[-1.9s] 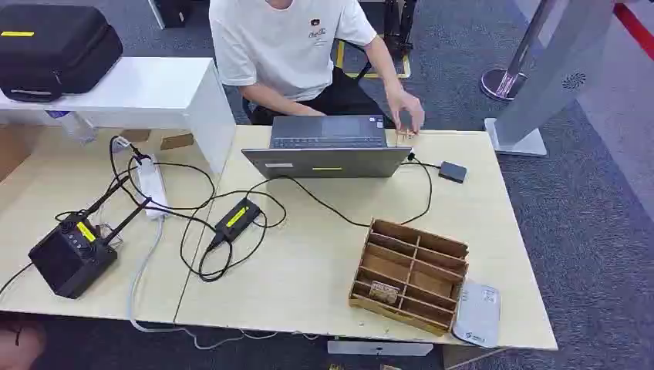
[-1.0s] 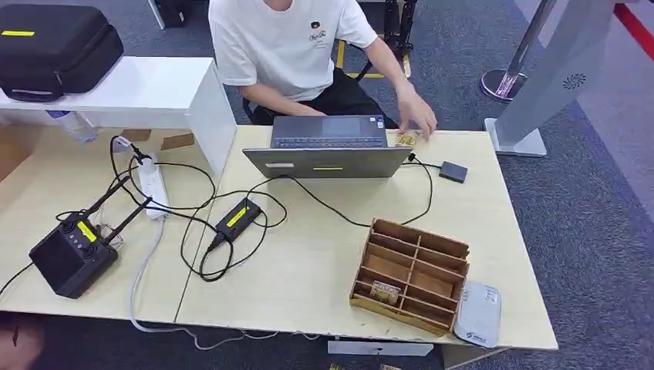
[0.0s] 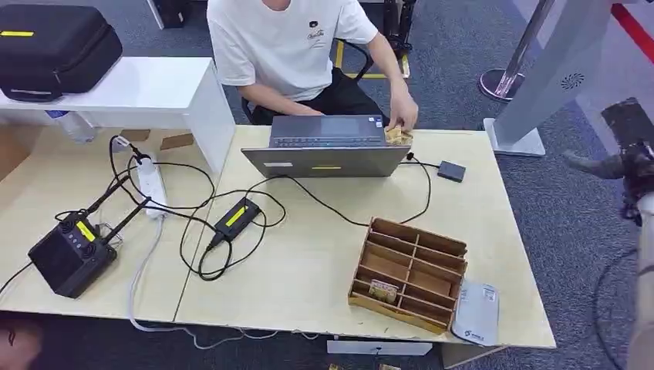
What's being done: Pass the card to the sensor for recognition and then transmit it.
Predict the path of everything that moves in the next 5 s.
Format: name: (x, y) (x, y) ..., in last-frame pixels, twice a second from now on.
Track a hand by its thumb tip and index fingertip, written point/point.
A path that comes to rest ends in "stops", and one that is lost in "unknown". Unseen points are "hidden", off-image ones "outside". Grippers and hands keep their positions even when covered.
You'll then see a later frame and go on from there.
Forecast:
yellow printed card: (395, 134) (425, 112) (436, 113) (441, 120) (451, 123) (470, 135) (509, 160) (576, 206) (573, 232) (523, 268) (474, 305)
robot hand: (564, 155)/(625, 106) (472, 135)/(514, 71) (441, 130)/(470, 58) (453, 128)/(468, 82) (467, 124)/(469, 116) (484, 137)/(486, 128) (524, 163)/(527, 154) (597, 214)/(601, 205) (596, 241)/(599, 233) (544, 278)/(547, 269) (492, 314)/(494, 305)
human hand on the right: (390, 127)/(404, 133) (412, 106)/(426, 113) (416, 107)/(434, 112) (421, 116)/(439, 122) (425, 121)/(442, 128) (400, 120)/(416, 126) (381, 120)/(395, 124) stops

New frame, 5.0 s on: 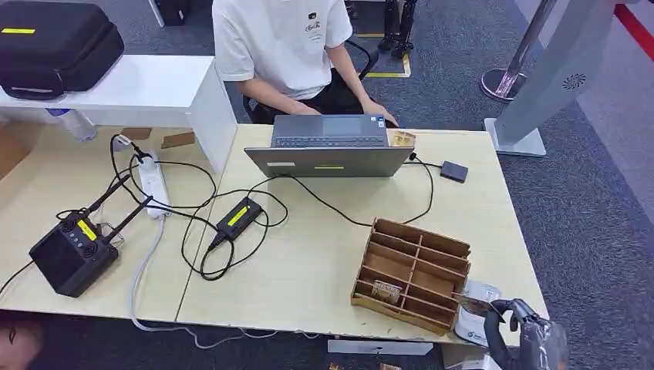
yellow printed card: (474, 305) (477, 309) (475, 309) (472, 311) (471, 318) (487, 331) (496, 299) (514, 207) (490, 106) (458, 106) (429, 110)
gray card reader: (477, 314) (477, 314) (477, 313) (477, 312) (476, 312) (490, 292) stops
robot hand: (492, 314)/(494, 305) (495, 317)/(497, 308) (494, 320)/(496, 311) (491, 324)/(493, 315) (487, 329)/(489, 320) (504, 337)/(505, 327) (515, 303)/(514, 292) (537, 208)/(535, 196) (516, 100)/(516, 87) (490, 110)/(492, 66) (465, 131)/(472, 63)
human hand on the right: (383, 121)/(398, 127) (383, 121)/(397, 126) (383, 121)/(396, 126) (383, 121)/(396, 126) (383, 121)/(396, 126) (383, 121)/(397, 126) (384, 120)/(398, 125) (394, 119)/(409, 117) (439, 118)/(459, 110) (431, 110)/(449, 102) (421, 107)/(437, 102)

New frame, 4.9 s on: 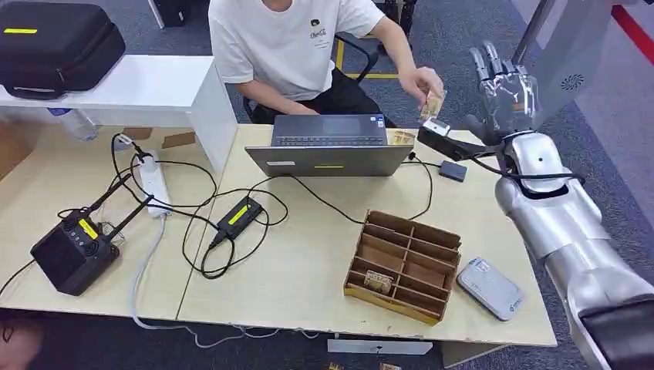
yellow printed card: (432, 106) (414, 125) (403, 137) stops
robot hand: (469, 119)/(473, 49) (447, 182)/(467, 118) (427, 241)/(454, 182) (406, 274)/(428, 216) (390, 273)/(408, 214) (384, 269)/(398, 210) (377, 266)/(387, 206) (372, 256)/(381, 197) (368, 244)/(376, 187) (374, 242)/(382, 184) (382, 241)/(391, 183)
human hand on the right: (425, 103)/(440, 96) (403, 123)/(424, 125) (392, 136)/(411, 143) (394, 138)/(406, 142) (393, 135)/(405, 140) (388, 129)/(401, 133) (384, 122)/(397, 127) (386, 120)/(401, 125) (390, 119)/(407, 125) (393, 121)/(410, 128) (395, 125)/(413, 132)
human hand on the left: (319, 114)/(326, 122) (319, 114)/(326, 122) (319, 114)/(326, 122) (319, 114)/(326, 122) (319, 114)/(327, 122) (321, 114)/(328, 122) (323, 114)/(330, 122) (336, 114)/(343, 122) (351, 114)/(359, 122) (360, 113)/(367, 122) (367, 113)/(374, 122)

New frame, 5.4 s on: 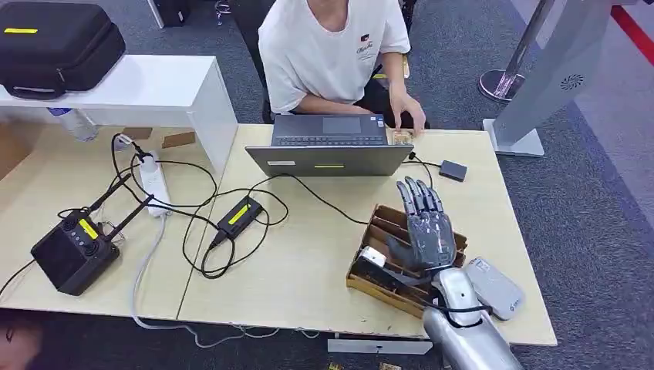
yellow printed card: (403, 137) (403, 135) (422, 143) (478, 194) (450, 238) (434, 233) (420, 227) (405, 220) (401, 215) (403, 199) (409, 174)
robot hand: (389, 240)/(399, 182) (391, 238)/(403, 179) (389, 234)/(402, 175) (387, 237)/(400, 179) (385, 240)/(395, 184) (386, 238)/(394, 184) (390, 229)/(394, 195) (393, 221)/(394, 206) (396, 213)/(396, 203) (402, 196)/(401, 186) (409, 170)/(409, 159)
human hand on the right: (398, 128)/(416, 135) (399, 128)/(416, 135) (432, 135)/(438, 143) (483, 179)/(491, 190) (455, 233)/(466, 240) (455, 240)/(469, 260) (460, 244)/(467, 260) (465, 248)/(465, 261) (465, 250)/(468, 263) (465, 248)/(472, 261) (456, 213)/(464, 225)

